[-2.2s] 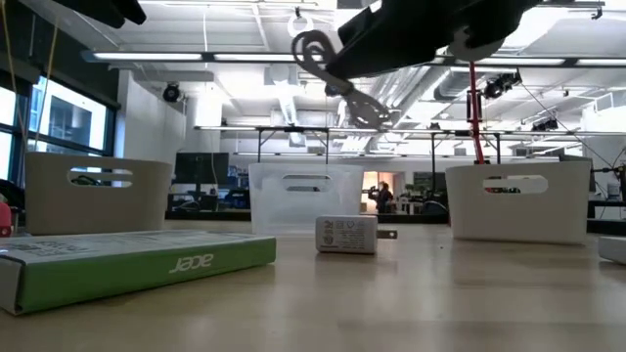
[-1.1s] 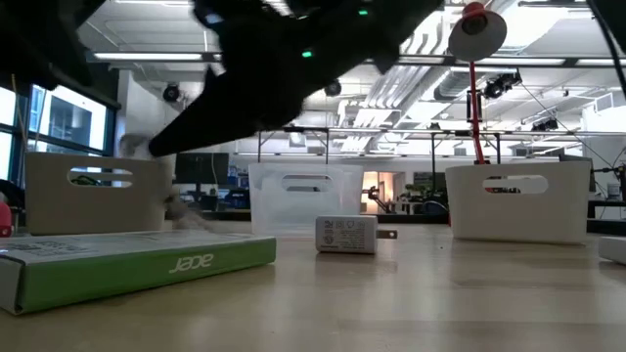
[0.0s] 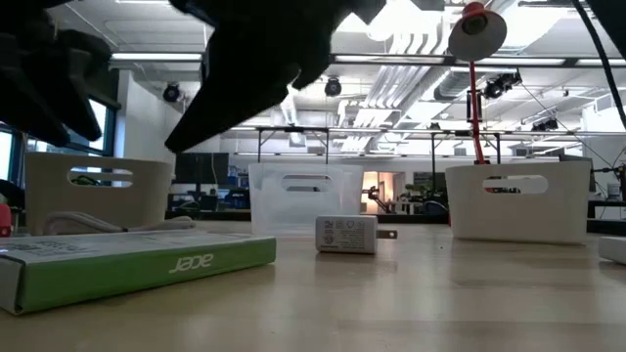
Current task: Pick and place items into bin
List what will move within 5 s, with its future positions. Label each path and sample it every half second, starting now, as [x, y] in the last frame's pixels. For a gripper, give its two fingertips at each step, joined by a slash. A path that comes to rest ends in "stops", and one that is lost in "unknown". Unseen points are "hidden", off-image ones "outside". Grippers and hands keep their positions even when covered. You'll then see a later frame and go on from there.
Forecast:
coiled white cable: [117, 225] [117, 225] [117, 225] [117, 225] [128, 219] [153, 203] [158, 172] [134, 120] [109, 126] hidden hidden
robot's left gripper: [98, 122]/[70, 125] [132, 132]/[106, 133] [139, 144]/[113, 138] [128, 212]/[105, 212] [130, 225]/[116, 228] [135, 219]/[132, 220] [148, 161]/[147, 161] [129, 97]/[128, 97] [90, 115]/[89, 116] [102, 123]/[98, 125] [120, 126]/[103, 136]
robot's right gripper: [179, 142]/[179, 143] [279, 48]/[275, 52] outside outside outside [479, 4]/[475, 8] [479, 8]/[476, 10] [478, 8]/[476, 10] [478, 9]/[476, 11] [478, 1]/[476, 3] outside

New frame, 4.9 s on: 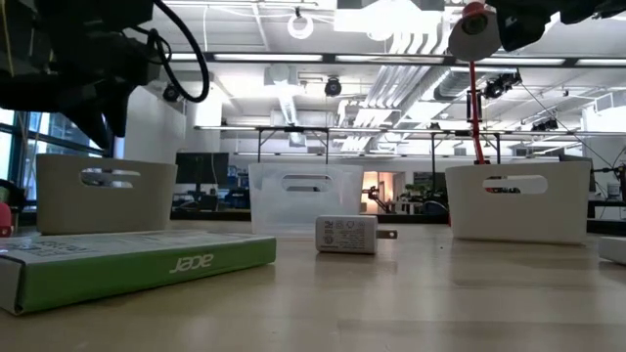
red wall charger: [1, 223] [1, 223] [1, 223] [1, 223] [1, 223] [1, 223] [1, 223] [1, 223] [1, 223] [2, 219] [36, 184]
robot's left gripper: [118, 126]/[104, 135] [137, 108]/[121, 119] [80, 51]/[29, 40] [28, 110]/outside [20, 132]/outside [17, 181]/outside [9, 192]/outside outside outside outside [21, 165]/outside
robot's right gripper: outside [472, 3]/[470, 5] [471, 45]/[469, 46] [474, 47]/[472, 48] [478, 45]/[476, 46] [480, 53]/[478, 55] stops

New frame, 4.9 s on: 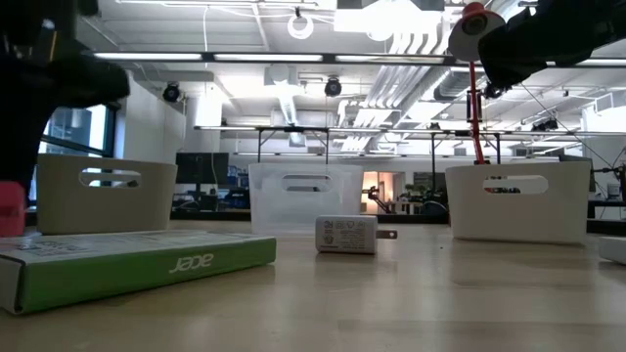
red wall charger: [5, 209] [162, 84] [270, 82] [312, 114] [314, 143] [312, 172] [313, 192] [315, 203] [316, 213] stops
robot's left gripper: [3, 183]/outside [177, 48]/[148, 54] [286, 64]/[275, 74] [325, 102]/[319, 107] [318, 129]/[313, 131] [320, 163]/[315, 166] [318, 178]/[313, 182] [311, 181]/[306, 185] [313, 178]/[304, 186] [326, 146]/[314, 146] [339, 125]/[314, 121]

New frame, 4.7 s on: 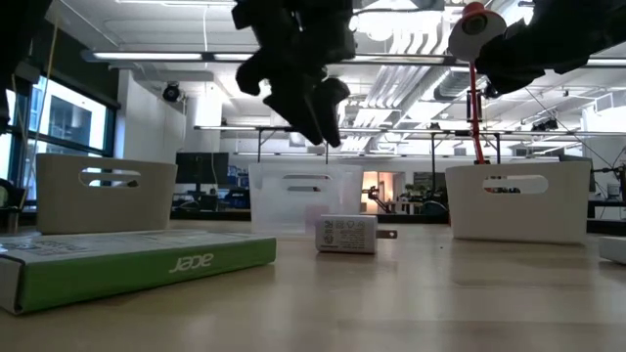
white wall charger: [348, 235] [348, 235] [348, 235] [348, 235] [343, 234] [332, 234] stops
robot's left gripper: [335, 135]/[319, 133] [344, 107]/[317, 103] [368, 74]/[352, 75] [366, 154]/[349, 159] [369, 188]/[353, 199] [365, 220]/[349, 236] [347, 217]/[329, 231] [349, 211]/[331, 222] [347, 213]/[328, 224] [347, 212]/[329, 223] [346, 212]/[332, 220]
robot's right gripper: [475, 67]/[473, 68] [475, 67]/[474, 68] [480, 82]/[478, 83] [488, 99]/[487, 100] [487, 102]/[486, 103] [486, 101]/[485, 102] stops

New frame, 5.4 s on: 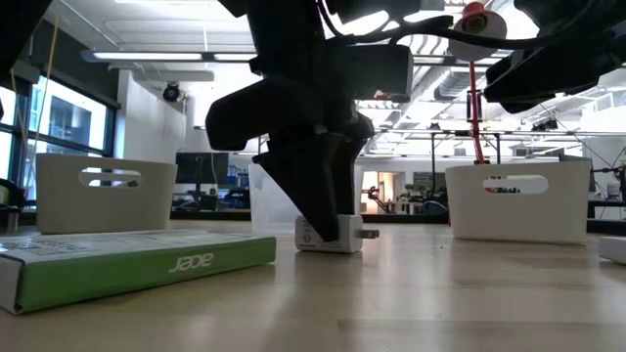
white wall charger: [331, 234] [332, 231] [332, 209] [346, 103] [323, 74] [319, 108] [321, 152] [319, 165] [318, 176] [317, 184] [317, 184]
robot's left gripper: [346, 212]/[331, 220] [347, 210]/[334, 219] [347, 191]/[332, 199] [359, 82]/[345, 85] [333, 59]/[321, 67] [321, 100]/[313, 108] [328, 142]/[324, 147] [321, 167]/[317, 171] [323, 173]/[319, 176] stops
robot's right gripper: [484, 97]/[483, 97] [484, 97]/[483, 97] [484, 96]/[483, 97] [486, 98]/[485, 99] [487, 102]/[486, 103] [491, 106]/[489, 107] [508, 107]/[506, 107] [521, 101]/[519, 101] [517, 101]/[515, 102] stops

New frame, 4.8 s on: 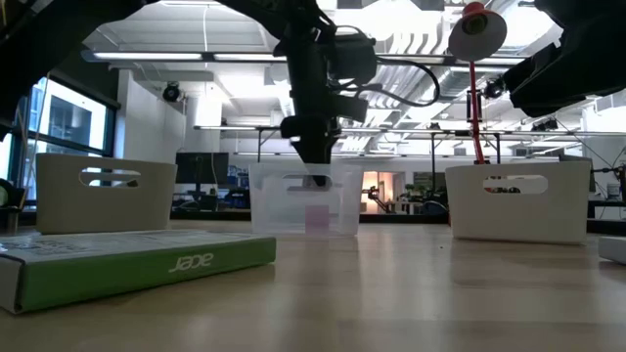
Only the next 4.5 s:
white wall charger: [317, 184] [317, 185] [317, 185] [315, 209] [314, 219] stops
robot's left gripper: [324, 174]/[320, 176] [326, 177]/[322, 178] [326, 176]/[322, 178] [326, 175]/[321, 179] [327, 176]/[317, 179] [293, 163]/[276, 157] [326, 108]/[312, 98] [314, 13]/outside outside [361, 24]/[307, 32]
robot's right gripper: [512, 102]/[511, 102] [512, 101]/[510, 102] [512, 101]/[510, 102] [508, 102]/[507, 103] [508, 102]/[507, 103] [507, 102]/[505, 103] [507, 102]/[505, 103] [522, 102]/[520, 103] [578, 90]/[575, 91] outside

